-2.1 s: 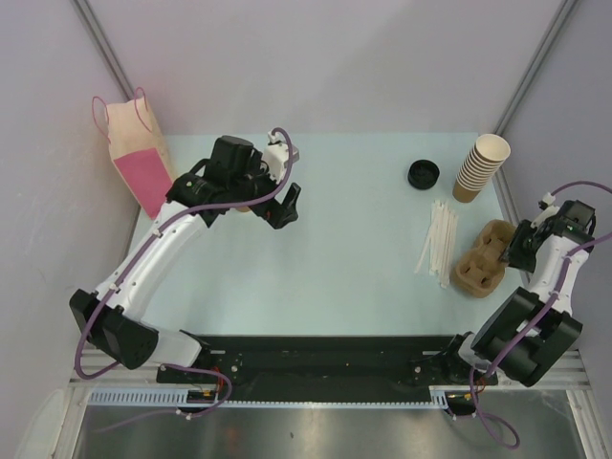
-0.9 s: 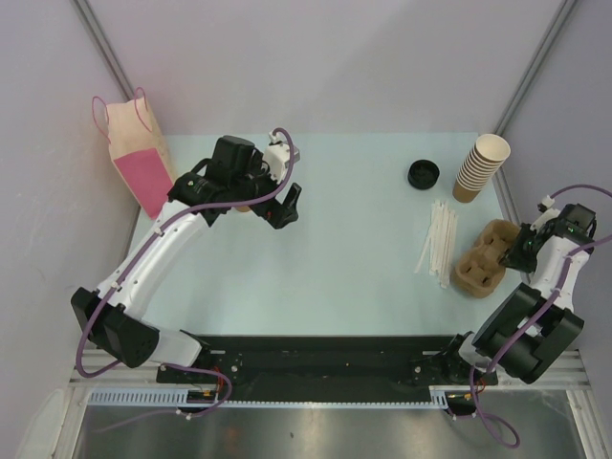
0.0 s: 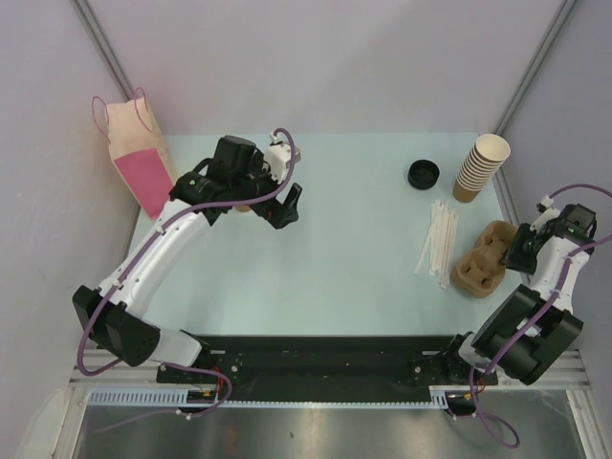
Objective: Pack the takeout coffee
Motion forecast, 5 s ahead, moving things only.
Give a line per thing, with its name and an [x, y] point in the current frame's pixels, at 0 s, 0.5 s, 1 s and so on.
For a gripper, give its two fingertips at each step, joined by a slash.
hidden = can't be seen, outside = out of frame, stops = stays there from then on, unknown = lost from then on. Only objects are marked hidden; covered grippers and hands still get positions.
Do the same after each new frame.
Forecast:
brown pulp cup carrier: [486, 256] [486, 256] [486, 256] [491, 251] [494, 248] [493, 248] [492, 245] [477, 238] [429, 231] [380, 233] [377, 231]
brown pulp cup carrier: [486, 258] [486, 258] [486, 258] [491, 253] [493, 250] [492, 250] [491, 247] [476, 240] [429, 232] [380, 234] [377, 232]
robot's left gripper: [274, 196]/[298, 217] [275, 196]/[298, 217] [275, 196]/[298, 217] [275, 196]/[298, 217] [275, 196]/[298, 217] [304, 197]/[322, 222] [355, 202]/[370, 227] [366, 202]/[383, 224] [334, 223]/[347, 237] [338, 237]/[342, 244] [341, 225]/[344, 227]
robot's right gripper: [501, 262]/[507, 265] [503, 264]/[506, 266] [504, 265]/[504, 265] [508, 257]/[508, 257] [510, 255]/[510, 255] [510, 255]/[510, 255] [509, 253]/[509, 253] [506, 242]/[506, 242] [435, 236]/[435, 236] [393, 233]/[393, 233] [393, 231]/[393, 231]

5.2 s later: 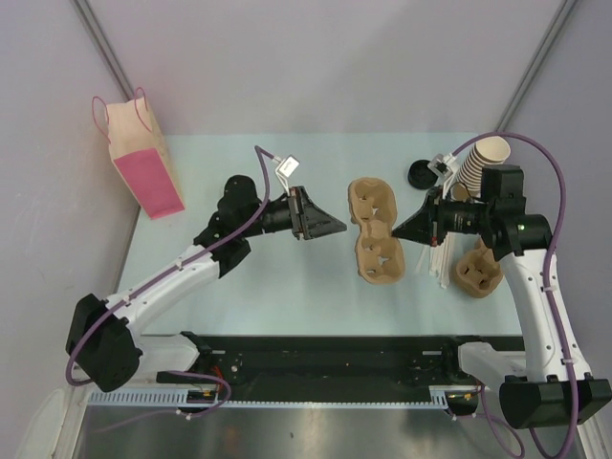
brown pulp cup carrier: [376, 230] [375, 232] [374, 233] [375, 233] [375, 234] [375, 236] [372, 233] [386, 223] [487, 238] [493, 245] [490, 253]
brown pulp cup carrier: [376, 231] [375, 233] [374, 234] [375, 234] [375, 235] [375, 236] [369, 237] [352, 243] [342, 249] stops
robot's left gripper: [342, 224]/[345, 225] [344, 220]/[347, 221] [345, 220]/[348, 220] [348, 218]/[351, 218] [352, 218]/[354, 218] [354, 219]/[355, 219] [349, 226]/[349, 226] [335, 227]/[335, 227] [325, 233]/[325, 233] stops
robot's right gripper: [393, 232]/[393, 232] [392, 233]/[392, 233] [391, 234]/[391, 234] [391, 235]/[391, 235] [391, 238]/[391, 238] [391, 239]/[391, 239] [390, 235]/[390, 235] [404, 227]/[404, 227] [500, 244]/[500, 244] [505, 250]/[505, 250] [508, 256]/[508, 256]

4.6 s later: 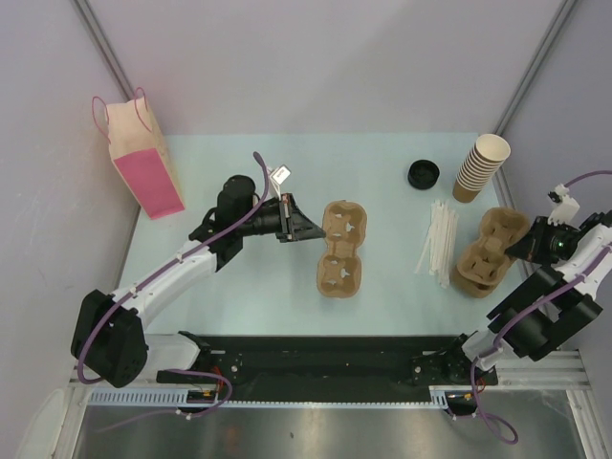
brown pulp cup carrier: [341, 250] [341, 248] [340, 248] [338, 252] [338, 263] [337, 267] [335, 266] [342, 248] [351, 240] [353, 240] [358, 235]
robot's left gripper: [325, 233]/[325, 233] [325, 232]/[325, 232] [323, 231]/[323, 231] [320, 235]/[320, 235] [320, 247]/[320, 247] [321, 249]/[321, 249] [319, 249]/[320, 250] [225, 177]/[241, 186] [133, 149]/[156, 167] [130, 156]/[141, 168] [138, 172]/[138, 172]
robot's right gripper: [507, 251]/[507, 251] [506, 257]/[510, 258] [504, 247]/[527, 252] [406, 218]/[423, 203] [356, 221]/[364, 204] [350, 226]/[355, 214] [352, 225]/[352, 225] [363, 216]/[363, 216] [373, 211]/[373, 211] [376, 211]/[376, 211] [382, 208]/[382, 208]

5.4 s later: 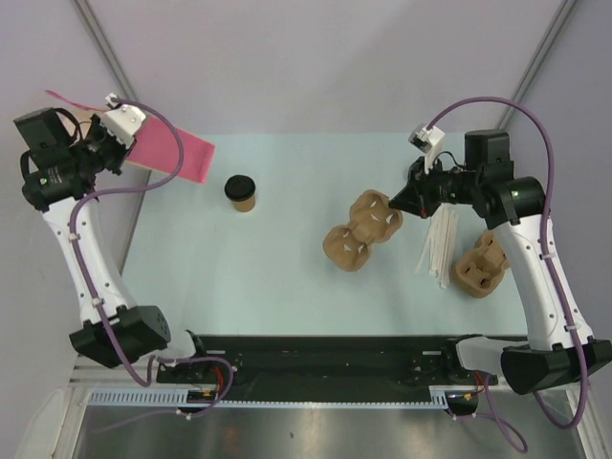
pink and tan paper bag: [148, 143] [255, 137] [305, 227] [313, 253] [310, 254] [307, 255] stops
brown pulp cup carrier: [362, 230] [388, 206] [429, 185] [418, 179] [380, 163] [343, 148] [318, 139] [309, 138] [301, 137] [300, 140] [302, 143]
robot's left gripper: [136, 139]/[136, 139] [230, 131]/[230, 131] [299, 234]/[299, 234] [295, 275]/[291, 282] [305, 245]/[293, 275] [268, 145]/[286, 183] [293, 119]/[300, 140] [299, 139]/[300, 155] [290, 149]/[291, 163] [292, 141]/[293, 153] [295, 140]/[295, 147]
robot's right gripper: [390, 203]/[390, 203] [419, 185]/[419, 185] [467, 170]/[467, 170] [457, 167]/[457, 167] [465, 137]/[465, 137] [396, 114]/[396, 114] [327, 134]/[327, 134] [318, 136]/[318, 136] [311, 142]/[311, 142] [308, 147]/[308, 147] [308, 149]/[308, 149]

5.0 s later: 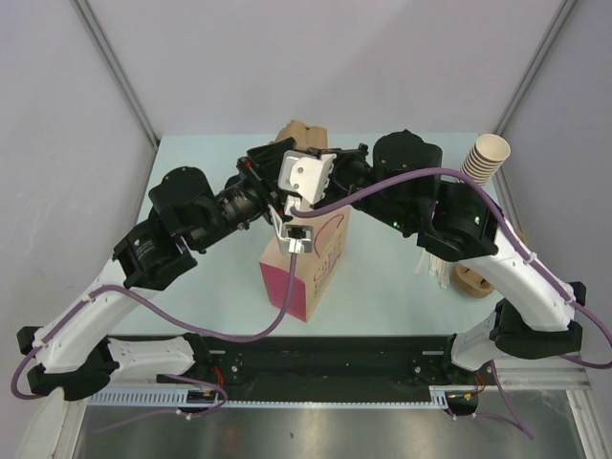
pink and tan paper bag: [305, 255] [305, 255] [305, 255] [305, 255] [305, 255] [305, 255] [305, 255] [305, 262] [306, 262] [301, 266] [301, 276]
brown pulp cup carrier: [302, 142] [302, 144] [280, 129] [276, 155] [286, 175] [297, 194] [300, 219] [306, 248] [306, 263] [303, 272] [302, 279]
robot's left gripper: [295, 140]/[295, 147] [294, 140]/[294, 140] [261, 118]/[261, 118] [239, 130]/[239, 130] [267, 155]/[267, 155] [272, 165]/[272, 165] [279, 183]/[279, 183] [298, 220]/[298, 220] [296, 232]/[296, 232] [298, 243]/[298, 243] [301, 241]/[301, 241]
robot's right gripper: [308, 149]/[308, 149] [306, 153]/[307, 149] [373, 139]/[405, 105] [351, 170]/[374, 155] [330, 187]/[345, 171] [325, 200]/[336, 185] [326, 210]/[330, 203] [316, 214]/[316, 214] [318, 211]/[318, 211] [314, 214]/[314, 214] [314, 223]/[314, 223]

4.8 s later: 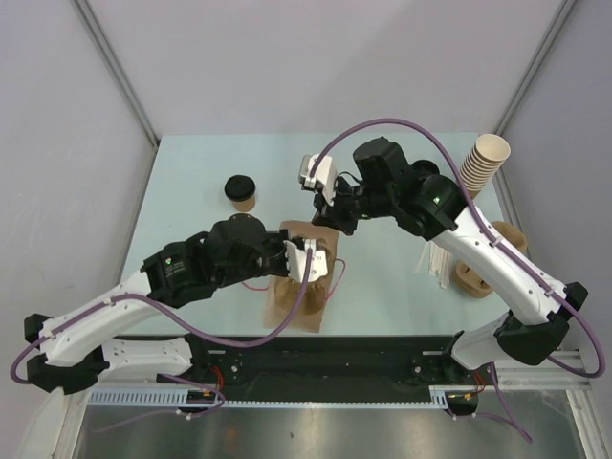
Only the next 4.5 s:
pink and tan paper bag: [301, 276] [299, 275] [302, 276] [305, 270] [307, 268] [321, 259] [330, 257] [319, 264] [322, 260] [327, 256]
brown pulp cup carrier: [303, 277] [299, 282] [302, 281] [305, 276] [310, 271] [323, 264] [331, 262] [322, 268] stops
robot's left gripper: [301, 241]/[301, 241] [301, 245]/[301, 245] [308, 245]/[308, 245] [307, 232]/[310, 251] [317, 238]/[319, 263] [303, 219]/[311, 254] [244, 183]/[268, 210] [243, 208]/[263, 226] [261, 212]/[277, 224] [233, 161]/[261, 170]
robot's right gripper: [313, 221]/[313, 221] [317, 221]/[317, 221] [314, 225]/[314, 225] [318, 223]/[318, 223] [329, 221]/[329, 221] [342, 211]/[342, 211] [345, 219]/[351, 202] [335, 212]/[335, 212] [339, 210]/[339, 210] [338, 192]/[339, 164]

